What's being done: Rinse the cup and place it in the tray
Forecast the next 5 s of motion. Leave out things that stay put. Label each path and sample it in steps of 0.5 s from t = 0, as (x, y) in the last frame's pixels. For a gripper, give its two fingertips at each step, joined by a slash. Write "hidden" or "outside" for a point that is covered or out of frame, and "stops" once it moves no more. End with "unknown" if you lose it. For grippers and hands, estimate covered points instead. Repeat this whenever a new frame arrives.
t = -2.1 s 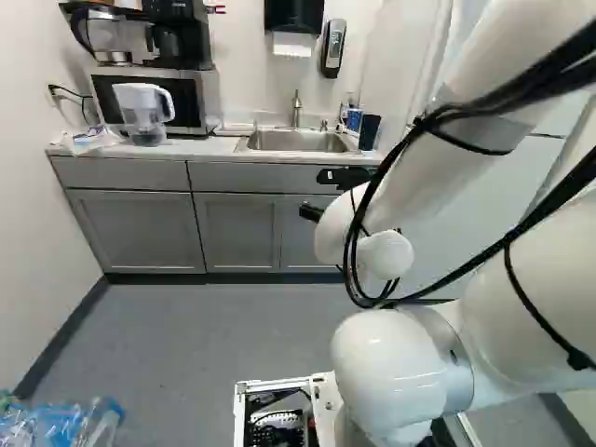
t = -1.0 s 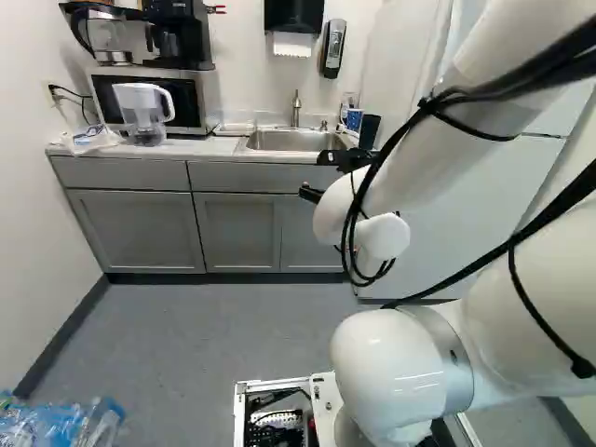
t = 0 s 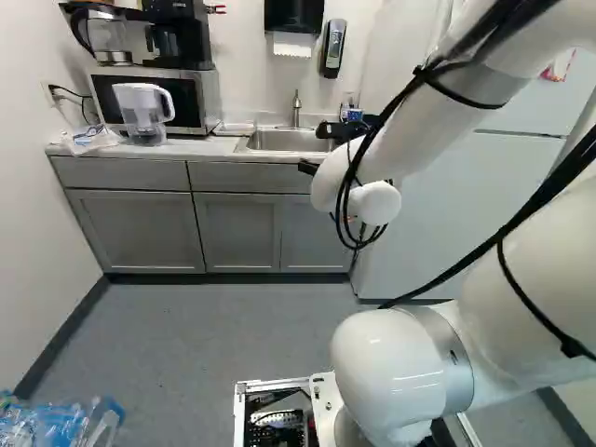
black robot gripper: (303, 161)/(352, 164) (301, 150)/(350, 153) (300, 140)/(348, 143) (300, 128)/(346, 132) (299, 120)/(344, 124) (298, 113)/(343, 117) (297, 107)/(343, 112) (297, 101)/(343, 106) (298, 94)/(343, 100) (299, 88)/(344, 93) (300, 82)/(344, 87)

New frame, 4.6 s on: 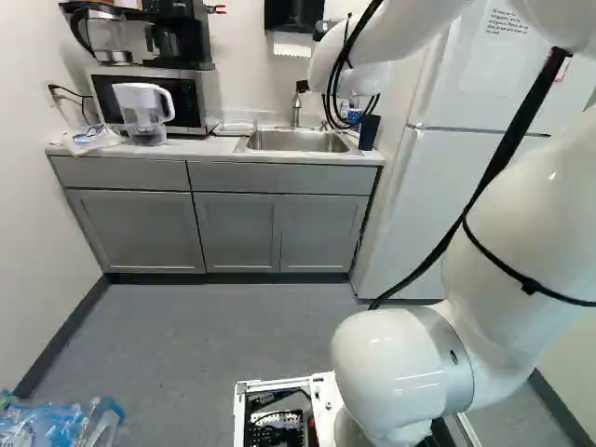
dark blue cup: (370, 132) (370, 132) (370, 132) (371, 133) (372, 134) (375, 135) (383, 137) (395, 141) (406, 145) (406, 146) (399, 146)
metal faucet handle: (296, 95) (296, 95) (296, 95) (297, 95) (298, 95) (299, 95) (301, 96) (306, 97) (313, 98) (306, 98) (295, 98)
black robot gripper: (299, 86)/(344, 91) (300, 80)/(344, 86) (301, 75)/(345, 80) stops

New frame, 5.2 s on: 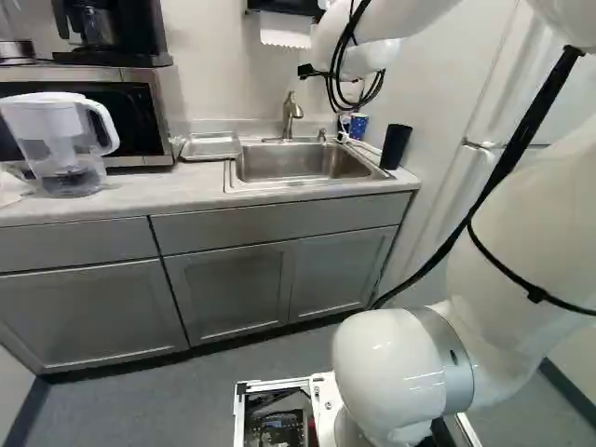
black robot gripper: (301, 74)/(346, 79) (301, 74)/(346, 79) (301, 74)/(346, 79) (301, 74)/(345, 79) (300, 74)/(344, 79) (298, 77)/(341, 82) (294, 82)/(335, 86) (292, 88)/(331, 91) (289, 94)/(327, 96) stops

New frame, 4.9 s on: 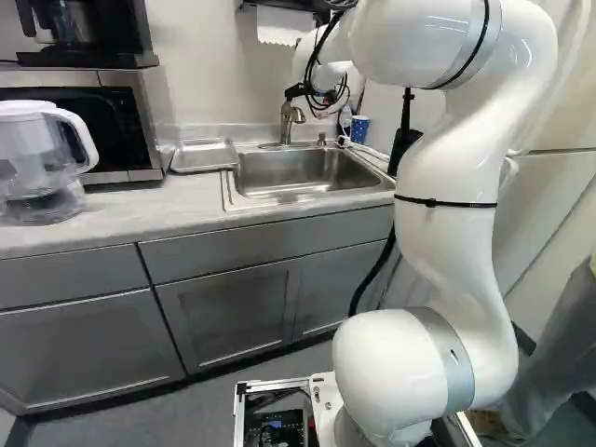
black robot gripper: (287, 96)/(323, 98) (287, 94)/(323, 96) (287, 92)/(323, 94) (287, 88)/(323, 92) (286, 87)/(322, 90) (285, 87)/(322, 90) (286, 92)/(323, 95) (288, 100)/(327, 103) (291, 108)/(331, 111) (299, 122)/(342, 125) (307, 122)/(350, 125)

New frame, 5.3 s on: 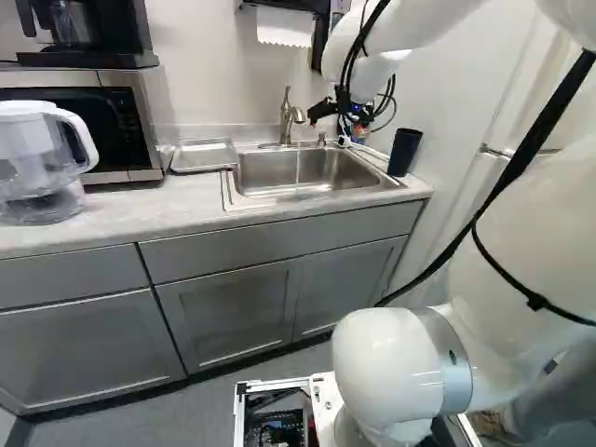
black robot gripper: (312, 122)/(355, 125) (328, 123)/(370, 127) (342, 126)/(384, 129) (352, 129)/(394, 134) (362, 133)/(404, 139) (372, 136)/(413, 144) (379, 134)/(419, 148) (383, 133)/(421, 149) (385, 133)/(421, 150) (383, 139)/(423, 150) (382, 142)/(425, 149)

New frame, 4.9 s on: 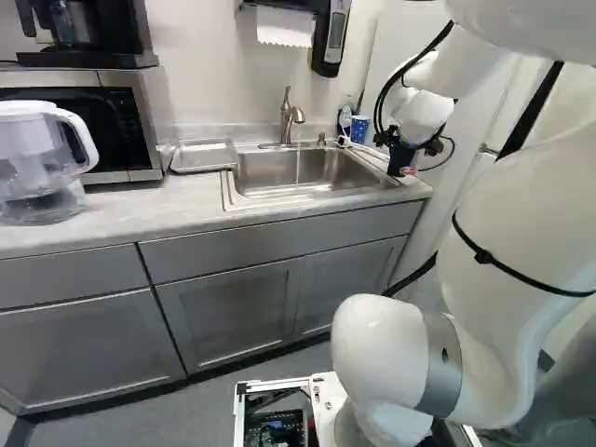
dark blue cup: (405, 153) (405, 153) (405, 153) (405, 153) (405, 152) (405, 150) (405, 148) (403, 142) (393, 133) (378, 129) (365, 135)
black robot gripper: (382, 142)/(425, 149) (382, 142)/(425, 149) (382, 142)/(425, 149) (382, 142)/(425, 148) (383, 142)/(424, 148) (387, 140)/(422, 145) (391, 137)/(420, 142) (391, 132)/(416, 136) (381, 123)/(406, 128) (366, 119)/(391, 124) (353, 125)/(378, 129)

